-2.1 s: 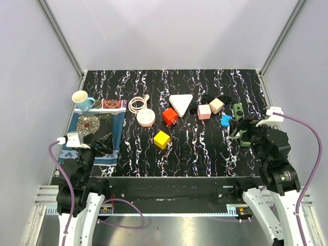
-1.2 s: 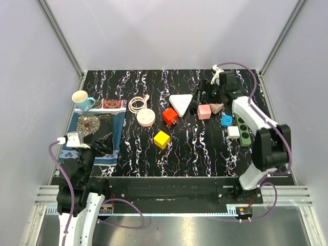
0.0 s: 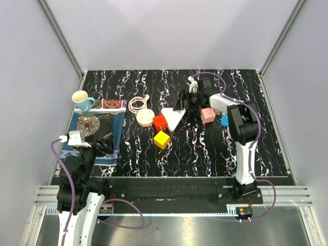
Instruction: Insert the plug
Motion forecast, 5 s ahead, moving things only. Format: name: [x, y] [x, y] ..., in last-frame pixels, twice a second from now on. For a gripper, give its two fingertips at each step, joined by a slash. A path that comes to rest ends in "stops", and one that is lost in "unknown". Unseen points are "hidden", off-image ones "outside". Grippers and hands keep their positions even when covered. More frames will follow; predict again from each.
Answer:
white triangular power strip: [173, 117] [171, 120] [175, 127] [181, 136] [182, 137] stops
yellow cube plug: [162, 139] [162, 140] [162, 141] [161, 142] [161, 142] [161, 142] [162, 142] [162, 140] [163, 127] [168, 122] [170, 120]
robot's left gripper: [94, 134]/[112, 133] [94, 134]/[112, 133] [95, 134]/[113, 133] [97, 134]/[114, 134] [107, 133]/[123, 133] [108, 133]/[124, 132] [111, 135]/[127, 136] [116, 136]/[131, 137] [136, 134]/[149, 135] [153, 127]/[166, 130] [160, 124]/[172, 128]
robot's right gripper: [174, 109]/[185, 109] [171, 105]/[181, 103] [164, 117]/[174, 112] [177, 134]/[190, 130] [179, 119]/[194, 117] [160, 140]/[175, 134] [154, 142]/[167, 137] [156, 141]/[167, 137] [156, 123]/[168, 123] [164, 117]/[176, 119] [166, 115]/[177, 118]

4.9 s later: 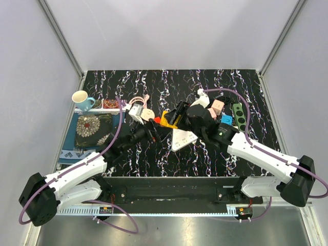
yellow cube plug: [170, 120] [171, 122] [172, 122] [167, 123] [164, 125] [163, 125] [166, 125] [170, 125] [189, 132] [193, 133] [194, 135]
robot's left gripper: [160, 124]/[172, 128] [161, 121]/[172, 125] [164, 121]/[174, 125] [165, 121]/[172, 126] [155, 121]/[163, 129] [158, 122]/[165, 132] [161, 120]/[167, 130] [158, 118]/[169, 133] [128, 116]/[145, 125] [121, 127]/[139, 133] [117, 129]/[135, 133]
robot's right gripper: [166, 115]/[177, 118] [167, 117]/[178, 120] [167, 117]/[178, 121] [165, 118]/[180, 122] [169, 113]/[184, 116] [160, 123]/[174, 124] [160, 124]/[172, 126] [164, 125]/[173, 125] [186, 132]/[196, 128] [190, 134]/[200, 129] [191, 137]/[200, 132]

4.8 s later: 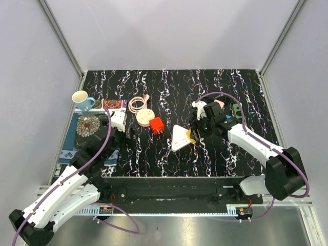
white triangular power strip: [182, 138] [182, 138] [182, 138] [182, 138] [182, 138] [174, 140] [166, 141] [164, 141] [163, 140] [164, 138] [171, 138]
yellow cube plug: [194, 135] [194, 135] [193, 136] [193, 135] [193, 135] [184, 135] [175, 136] [173, 136] [173, 135] [174, 134] [181, 133]
red cube plug: [157, 126] [157, 126] [157, 126] [157, 126] [157, 126] [156, 126] [149, 128] [148, 127] stops
robot's left gripper: [119, 130]/[137, 135] [115, 129]/[133, 133] stops
robot's right gripper: [191, 136]/[201, 131] [192, 136]/[201, 132] [191, 137]/[200, 132] [191, 135]/[200, 131] [190, 136]/[199, 131] [180, 138]/[188, 133] [172, 139]/[181, 133] [170, 140]/[179, 134] [169, 140]/[177, 134] [171, 139]/[179, 132] [181, 143]/[194, 134]

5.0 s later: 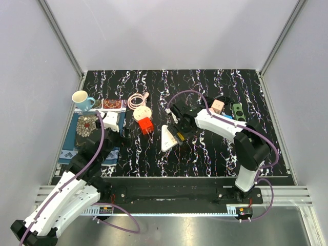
red cube plug: [146, 126] [146, 126] [146, 126] [146, 126] [145, 127] [145, 124] [150, 124] [155, 126] [159, 127] [161, 126] [167, 126]
robot's left gripper: [114, 128]/[132, 132] [122, 130]/[139, 132] [133, 126]/[149, 122] [136, 128]/[152, 124] [141, 129]/[150, 126] [139, 127]/[150, 126] [144, 121]/[153, 128] [150, 124]/[157, 134] [154, 123]/[161, 134] [156, 122]/[162, 133] [141, 116]/[155, 129]
robot's right gripper: [181, 143]/[194, 134] [184, 122]/[201, 115] [191, 124]/[209, 122] [190, 124]/[207, 122] [189, 126]/[206, 123] [180, 121]/[196, 120] [167, 118]/[180, 118] [158, 117]/[170, 119] [156, 121]/[167, 122] [158, 123]/[165, 124] [163, 125]/[172, 123]

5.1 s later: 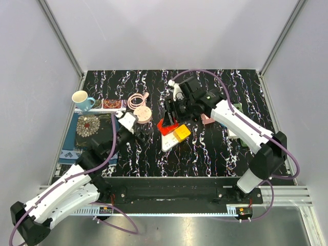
red cube plug: [168, 126] [168, 137] [169, 142] stops
robot's left gripper: [137, 116]/[152, 128] [109, 125]/[127, 127] [104, 127]/[122, 126] stops
robot's right gripper: [163, 126]/[173, 123] [163, 138]/[173, 132] [164, 143]/[174, 138] [164, 142]/[174, 138] [164, 141]/[174, 137] [163, 141]/[173, 136] [163, 140]/[173, 136] [164, 141]/[174, 137] stops

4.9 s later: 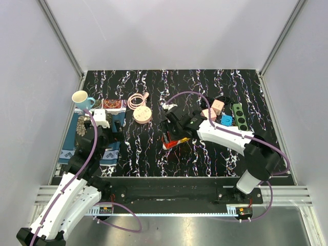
white triangular power strip: [172, 137] [172, 137] hidden hidden [170, 137] hidden [173, 137] [172, 120] [168, 98] [167, 92] [167, 92]
yellow cube plug: [183, 133] hidden [184, 134] [183, 133] hidden [183, 133] [184, 133] hidden [176, 88] stops
red cube plug: [170, 140] [170, 140] [171, 141] [169, 141] [168, 141] [169, 141] [170, 141] [167, 124] [164, 100] [163, 93] [163, 93]
robot's left gripper: [103, 127]/[122, 126] [103, 127]/[122, 126] [103, 127]/[122, 127] [103, 127]/[122, 127] [103, 127]/[122, 127] [104, 127]/[122, 127] [107, 127]/[125, 128] [108, 128]/[126, 128] [108, 128]/[126, 129] [115, 124]/[133, 125] [132, 109]/[147, 108]
robot's right gripper: [165, 140]/[176, 136] [164, 139]/[175, 135] [165, 142]/[176, 139] [164, 142]/[175, 138] [160, 142]/[174, 136] [164, 145]/[180, 139] [167, 154]/[182, 149] [170, 138]/[184, 135] [175, 99]/[189, 96] [179, 102]/[195, 100] [190, 122]/[206, 121]

